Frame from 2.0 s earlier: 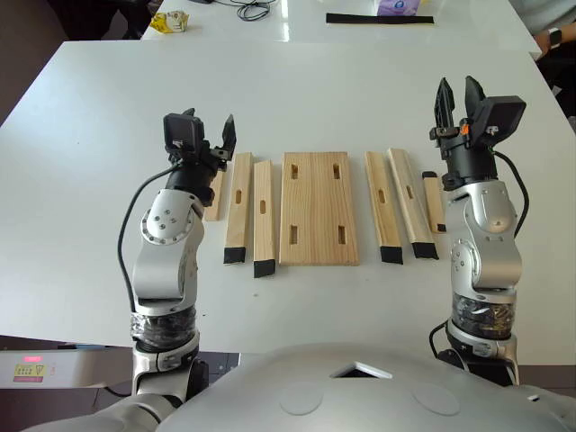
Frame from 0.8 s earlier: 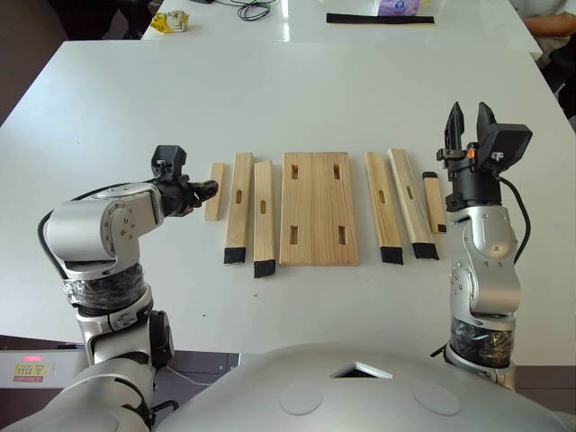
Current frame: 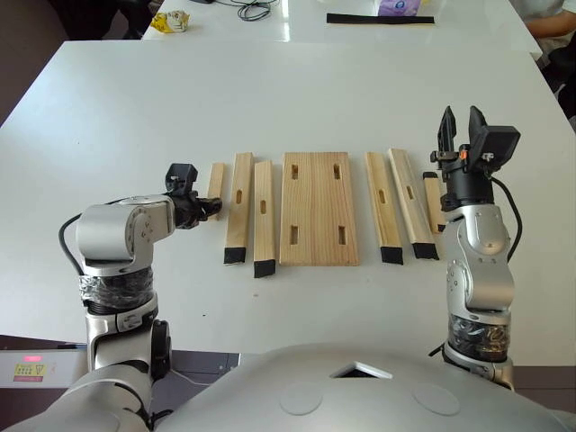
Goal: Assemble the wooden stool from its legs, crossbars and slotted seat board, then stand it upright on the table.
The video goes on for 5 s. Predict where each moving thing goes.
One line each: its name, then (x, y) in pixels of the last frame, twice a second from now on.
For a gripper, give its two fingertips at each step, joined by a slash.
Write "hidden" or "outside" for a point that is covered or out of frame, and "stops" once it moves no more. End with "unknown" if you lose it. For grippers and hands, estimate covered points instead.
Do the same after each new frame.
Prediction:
short plain wooden crossbar: (215, 192) (212, 191) (210, 191) (213, 170) (236, 66) (308, 64) (361, 114) (369, 147) (371, 158) (373, 160) (386, 157)
left gripper: (217, 206)/(222, 202) (214, 205)/(219, 203) (211, 204)/(216, 205) (212, 183)/(220, 186) (225, 83)/(243, 92) (285, 84)/(301, 102) (331, 129)/(341, 153) (337, 154)/(345, 178) (341, 165)/(347, 189) (343, 166)/(349, 191) (334, 164)/(342, 193)
right gripper: (449, 105)/(472, 105) (447, 108)/(471, 108) (445, 111)/(470, 111) (443, 106)/(466, 105) (434, 80)/(453, 74) (399, 107)/(407, 86) (372, 153)/(374, 120) (368, 164)/(365, 125) (368, 170)/(364, 133) (367, 165)/(364, 141) (379, 162)/(378, 140)

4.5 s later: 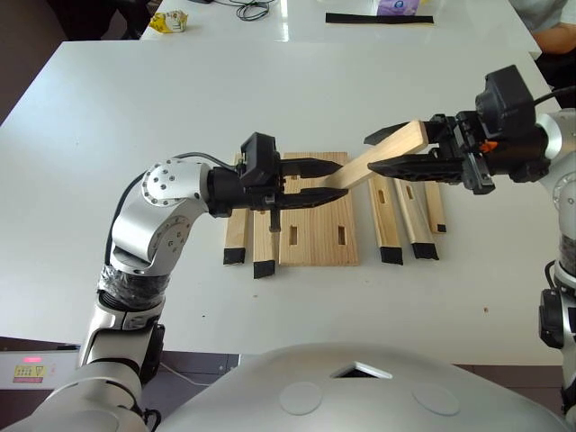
short plain wooden crossbar: (373, 160) (386, 157) (400, 153) (427, 166) (430, 174) (427, 184) (427, 184) (415, 173) (412, 195) (409, 200) (405, 205)
pale wooden leg with black tip: (411, 203) (411, 203) (411, 203) (411, 203) (411, 204) (411, 206) (411, 207) (397, 197) (398, 222) (396, 227) (395, 231)
wooden leg with black tip: (383, 207) (383, 207) (383, 207) (383, 207) (383, 207) (383, 207) (382, 207) (377, 207) (375, 207) stops
left gripper: (343, 166)/(349, 191) (334, 164)/(342, 193) (325, 161)/(335, 196) (316, 157)/(331, 192) (315, 161)/(332, 195) (316, 162)/(333, 195) (318, 163)/(334, 197) (324, 168)/(339, 202) stops
right gripper: (367, 165)/(364, 141) (379, 162)/(378, 140) (392, 160)/(392, 139) (418, 173)/(418, 156) (422, 181)/(421, 164) (419, 192)/(418, 175) (418, 190)/(417, 174) (406, 177)/(407, 162) (403, 202)/(401, 185) (394, 216)/(392, 191) (384, 229)/(384, 198)

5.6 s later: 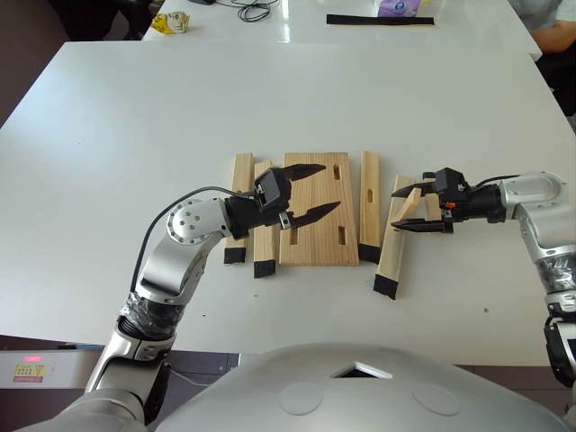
pale wooden leg with black tip: (394, 236) (395, 236) (395, 236) (395, 236) (395, 236) (395, 236) (395, 236) (395, 236) (395, 234) (397, 227) (398, 220)
left gripper: (326, 166)/(340, 202) (326, 166)/(340, 202) (325, 166)/(340, 202) (325, 166)/(339, 201) (325, 166)/(340, 201) (326, 166)/(340, 201) (325, 166)/(340, 200) (319, 165)/(336, 198) (306, 165)/(324, 196) (308, 165)/(326, 196) (310, 164)/(327, 196)
right gripper: (391, 224)/(391, 194) (399, 221)/(400, 190) (396, 200)/(398, 165) (381, 187)/(386, 151) (369, 184)/(376, 148) (358, 180)/(366, 146) (374, 153)/(383, 121) (462, 60)/(465, 31) (476, 195)/(448, 159) (438, 243)/(420, 210) (400, 291)/(391, 260)

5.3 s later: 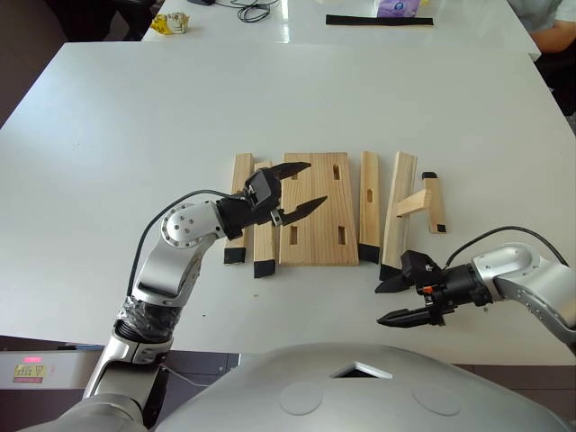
short plain wooden crossbar: (414, 203) (411, 191) (410, 185) (410, 185) (410, 185) (405, 185) (410, 184) (421, 158) (462, 29) (462, 31) (428, 48)
pale wooden leg with black tip: (399, 216) (395, 213) (394, 212) (394, 212) (394, 212) (394, 212) (393, 210) (400, 183) (398, 66) (374, 81) (330, 90)
left gripper: (311, 164)/(328, 196) (306, 165)/(324, 196) (302, 167)/(321, 198) (302, 168)/(321, 199) (303, 169)/(322, 201) (304, 171)/(323, 201) (304, 170)/(323, 201) (285, 140)/(307, 168) (256, 107)/(282, 125) (281, 77)/(301, 95) (305, 91)/(330, 120)
right gripper: (377, 320)/(374, 291) (395, 270)/(401, 241) (385, 234)/(405, 217) (384, 224)/(409, 215) (390, 232)/(417, 224) (389, 242)/(416, 235) (395, 241)/(417, 235) (400, 216)/(420, 211) (397, 122)/(419, 111) (393, 153)/(409, 126) (373, 171)/(384, 140)

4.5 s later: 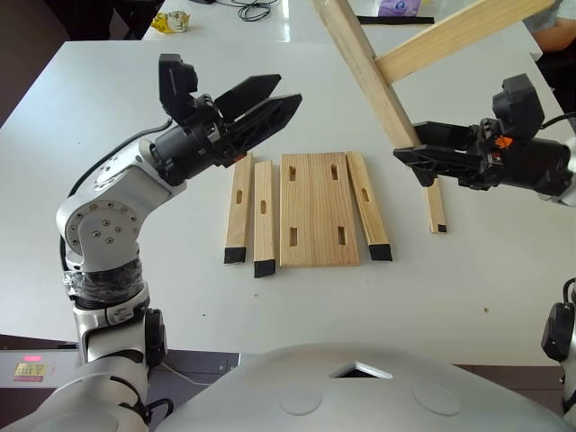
short plain wooden crossbar: (462, 31) (428, 48) (410, 63) (408, 69) (408, 74) (407, 82) (406, 89) (376, 116) (339, 146) (309, 175) (309, 191)
pale wooden leg with black tip: (374, 81) (330, 90) (310, 108) (309, 118) (310, 122) (312, 126) (313, 131) (293, 147) (268, 166) (248, 185) (249, 198)
left gripper: (281, 77)/(301, 95) (305, 91)/(330, 120) (324, 102)/(344, 134) (331, 108)/(343, 134) (332, 113)/(343, 134) (333, 117)/(344, 138) (335, 121)/(344, 141) (313, 137)/(323, 159) (287, 155)/(295, 180) (265, 173)/(273, 200) (267, 188)/(274, 215)
right gripper: (393, 153)/(409, 126) (373, 171)/(384, 140) (365, 190)/(372, 157) (366, 199)/(372, 165) (366, 203)/(372, 167) (366, 209)/(371, 170) (366, 214)/(370, 172) (378, 215)/(384, 176) (392, 215)/(402, 179) (404, 215)/(416, 182) (402, 215)/(414, 182)

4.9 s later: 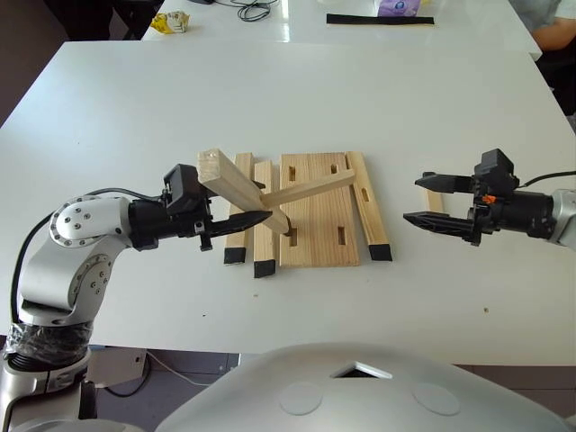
short plain wooden crossbar: (308, 189) (316, 200) (316, 205) (314, 213) (312, 212) (310, 209) (312, 212) (314, 216) (316, 221) (317, 218) (318, 214)
pale wooden leg with black tip: (248, 196) (254, 205) (252, 212) (250, 221) (248, 217) (246, 209) (249, 211) (253, 214) (257, 217) stops
left gripper: (265, 186)/(273, 213) (273, 194)/(279, 222) (272, 200)/(278, 228) (270, 206)/(274, 236) (269, 204)/(272, 234) (267, 200)/(270, 229) (270, 202)/(272, 230) (273, 205)/(275, 233) (277, 209)/(278, 236) stops
right gripper: (402, 215)/(415, 182) (400, 215)/(413, 182) (400, 215)/(412, 182) (398, 217)/(411, 183) (396, 217)/(411, 185) (395, 218)/(410, 187) (393, 218)/(408, 188) (390, 219)/(405, 188) (388, 219)/(403, 189) (386, 221)/(401, 190) (384, 223)/(399, 192)

